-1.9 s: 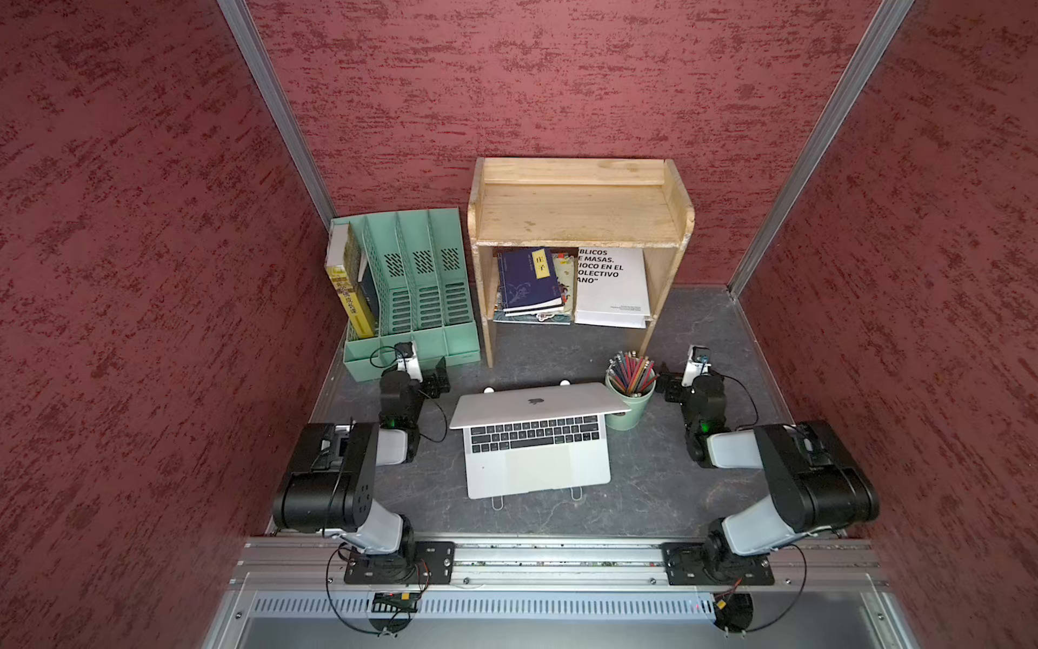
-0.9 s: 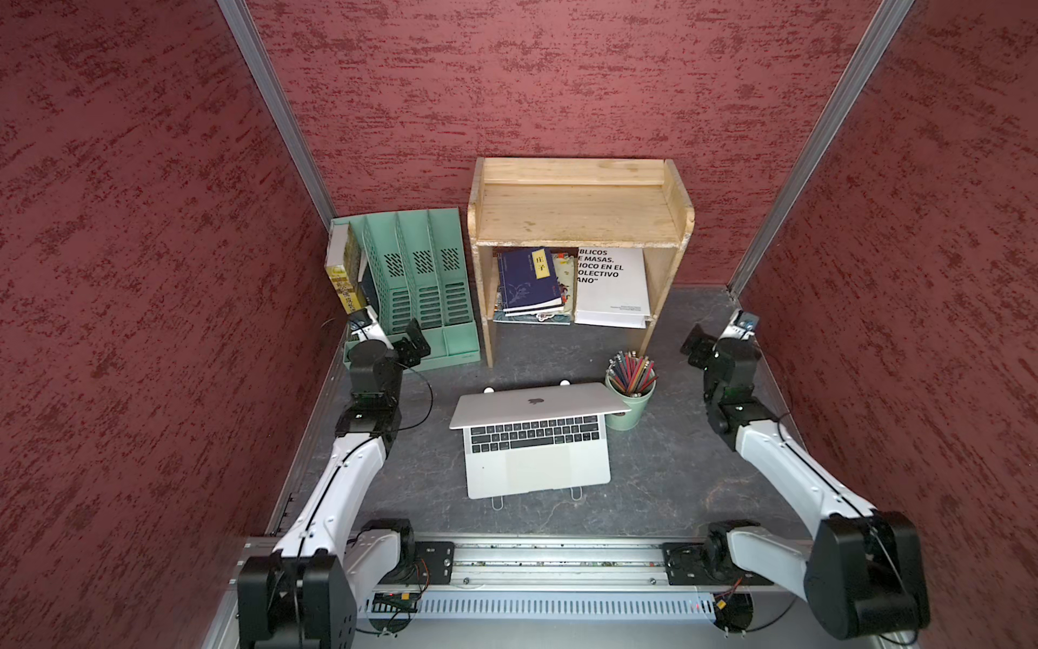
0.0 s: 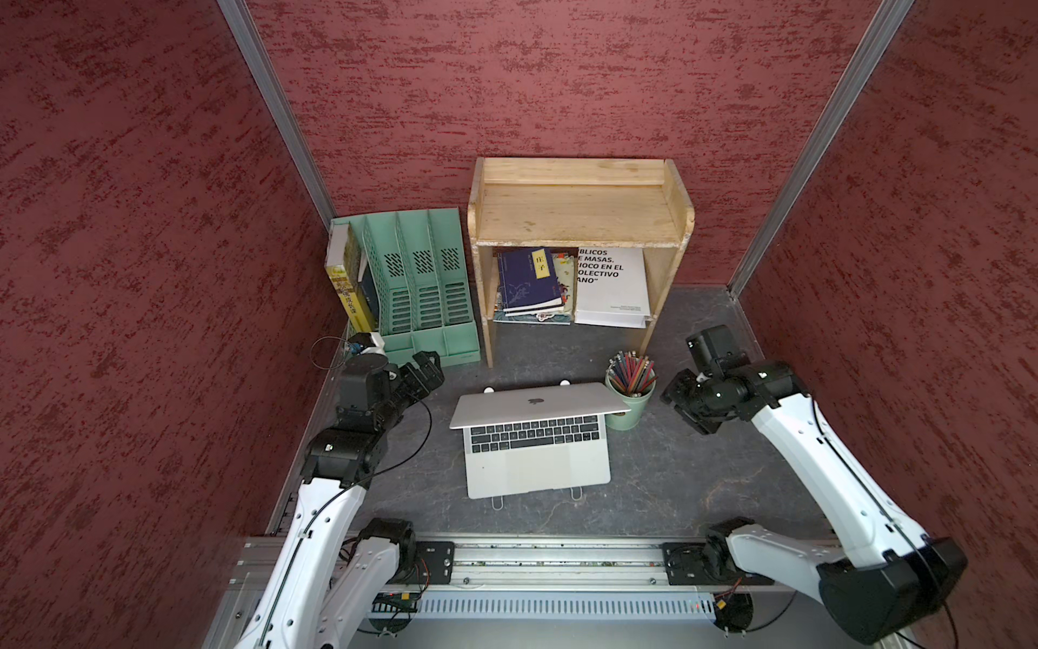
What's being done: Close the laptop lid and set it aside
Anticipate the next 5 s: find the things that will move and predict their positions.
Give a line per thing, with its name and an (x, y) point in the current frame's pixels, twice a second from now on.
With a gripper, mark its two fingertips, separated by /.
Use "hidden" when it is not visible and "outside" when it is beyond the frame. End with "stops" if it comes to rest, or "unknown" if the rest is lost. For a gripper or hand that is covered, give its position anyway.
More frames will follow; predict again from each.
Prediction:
green pencil cup: (628, 398) (628, 398) (628, 398) (626, 398) (657, 372) (680, 347) (698, 335) stops
robot's left gripper: (400, 377)/(436, 355) (406, 382)/(441, 360) (409, 389)/(443, 367) (412, 389)/(445, 367) (416, 387)/(447, 365) (422, 380)/(452, 359) (423, 380)/(453, 359) (425, 388)/(456, 366) (435, 409)/(464, 386) (448, 434)/(477, 411) (447, 460)/(476, 438)
robot's right gripper: (663, 399)/(684, 417) (645, 391)/(660, 403) (639, 394)/(648, 400) (653, 395)/(656, 396) (708, 395)/(710, 396) (704, 331)/(706, 332) (736, 331)/(738, 332) (711, 328)/(748, 347) (677, 337)/(710, 358) (616, 395)/(643, 402) (607, 426)/(633, 429)

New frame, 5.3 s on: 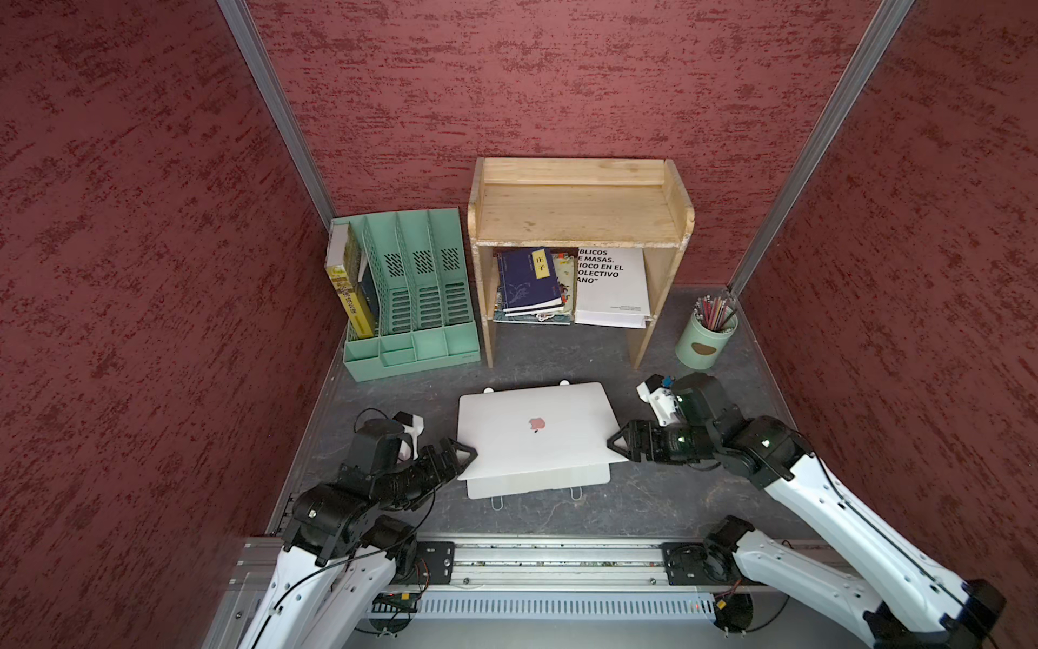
robot's left gripper: (446, 478)/(476, 454) (446, 495)/(480, 470) (449, 496)/(484, 472) (448, 493)/(484, 471) (455, 476)/(483, 460) (463, 468)/(489, 460) (463, 468)/(491, 462) (472, 461)/(500, 457) (474, 444)/(491, 443) stops
robot's right gripper: (608, 446)/(635, 448) (599, 467)/(631, 469) (595, 466)/(628, 467) (593, 462)/(623, 462) (602, 462)/(626, 460) (591, 449)/(611, 446) (590, 451)/(609, 449) (581, 450)/(597, 449) stops

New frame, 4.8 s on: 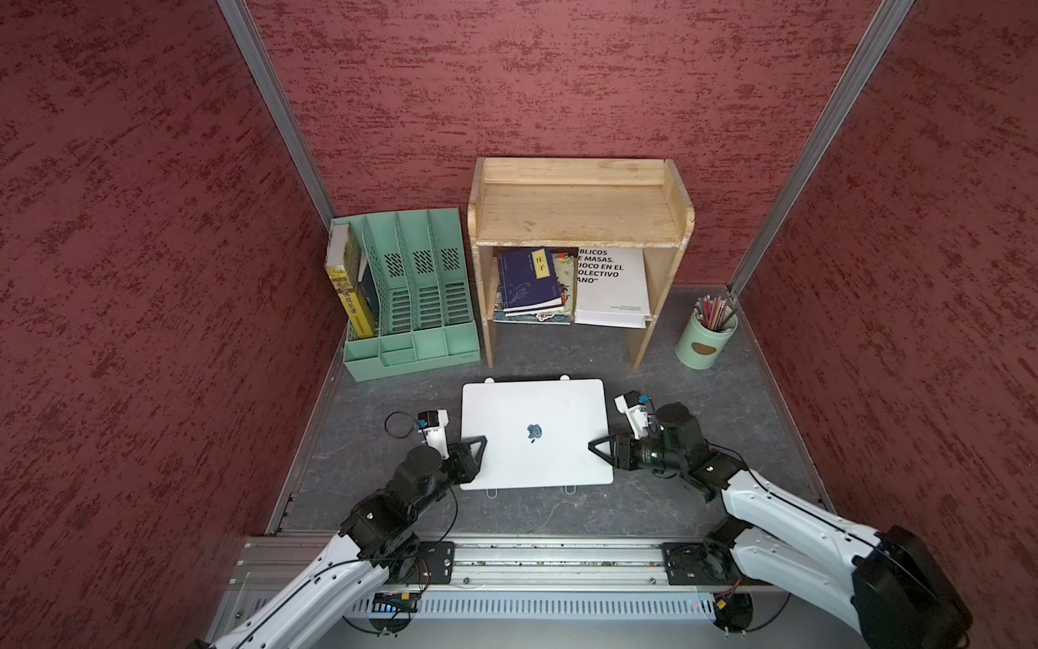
silver laptop: (534, 435) (534, 432) (530, 409) (547, 338) (578, 258) (585, 230) (581, 221) (579, 222) (579, 226) (592, 229) (592, 225)
robot's left gripper: (473, 444)/(487, 442) (471, 442)/(485, 440) (465, 417)/(478, 414) (465, 355)/(479, 350) (483, 241)/(496, 235) (499, 228)/(509, 221) (499, 218)/(518, 204) (490, 217)/(527, 201) (496, 222)/(533, 207) (509, 221)/(550, 207) (503, 216)/(549, 201)
robot's right gripper: (587, 448)/(594, 448) (587, 446)/(594, 446) (586, 422)/(591, 423) (603, 356)/(604, 356) (649, 274)/(647, 275) (636, 244)/(635, 249) (637, 236)/(634, 242) (638, 236)/(635, 242) (639, 241)/(636, 246) (652, 243)/(648, 249) (655, 242)/(651, 248)

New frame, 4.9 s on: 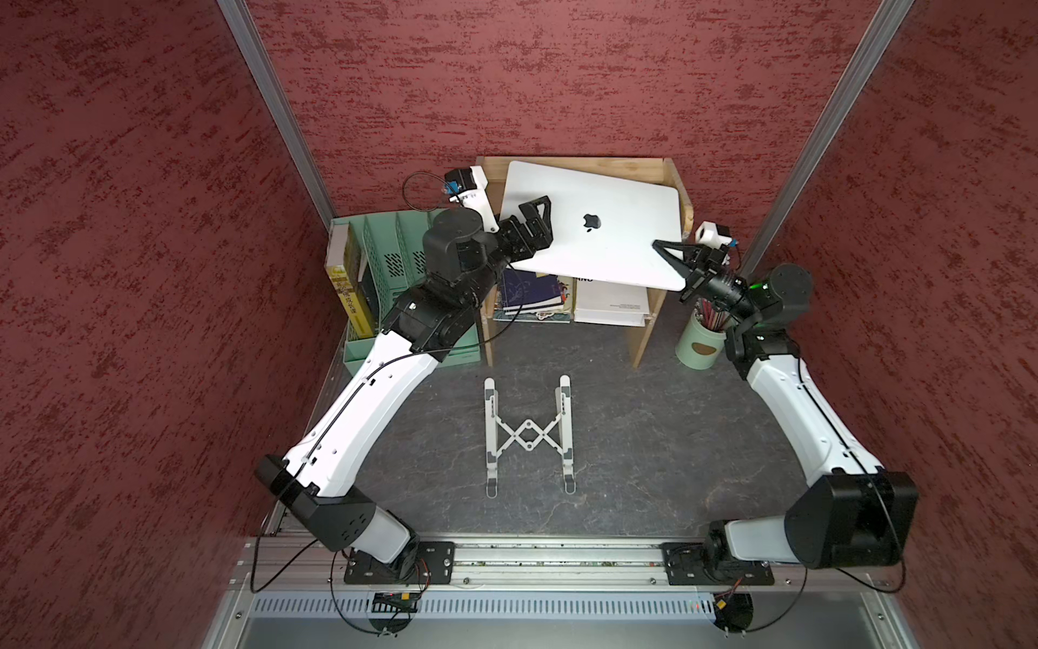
robot's left gripper: (505, 215)/(549, 201) (511, 232)/(558, 220) (461, 239)/(508, 221) (601, 280)/(644, 301) (603, 288)/(642, 311) (588, 271)/(627, 292) (591, 270)/(630, 289) (597, 262)/(637, 279) (595, 255)/(634, 268) (591, 254)/(630, 266) (590, 271)/(631, 289)
robot's right gripper: (655, 241)/(651, 247) (654, 241)/(650, 247) (652, 242)/(649, 248) (651, 230)/(648, 237) (645, 231)/(643, 238) (644, 232)/(642, 240) (650, 214)/(641, 248) (658, 210)/(646, 252) (656, 253)/(653, 293) (668, 274)/(669, 310) (666, 285)/(675, 317)

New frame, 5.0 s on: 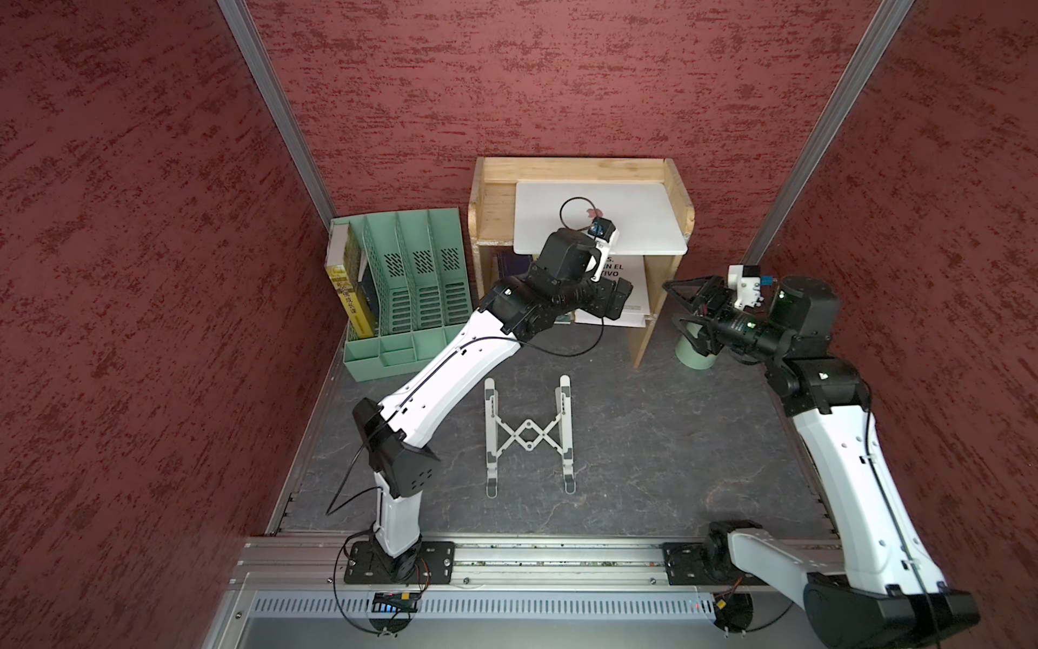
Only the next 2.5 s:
robot's left gripper: (590, 270)/(630, 288) (529, 326)/(574, 348) (394, 374)/(437, 367) (396, 375)/(435, 369) (398, 362)/(437, 356) unknown
robot's right gripper: (666, 284)/(674, 317) (700, 330)/(734, 350) (683, 373)/(725, 381) (665, 375)/(703, 378) (660, 359)/(697, 361) unknown

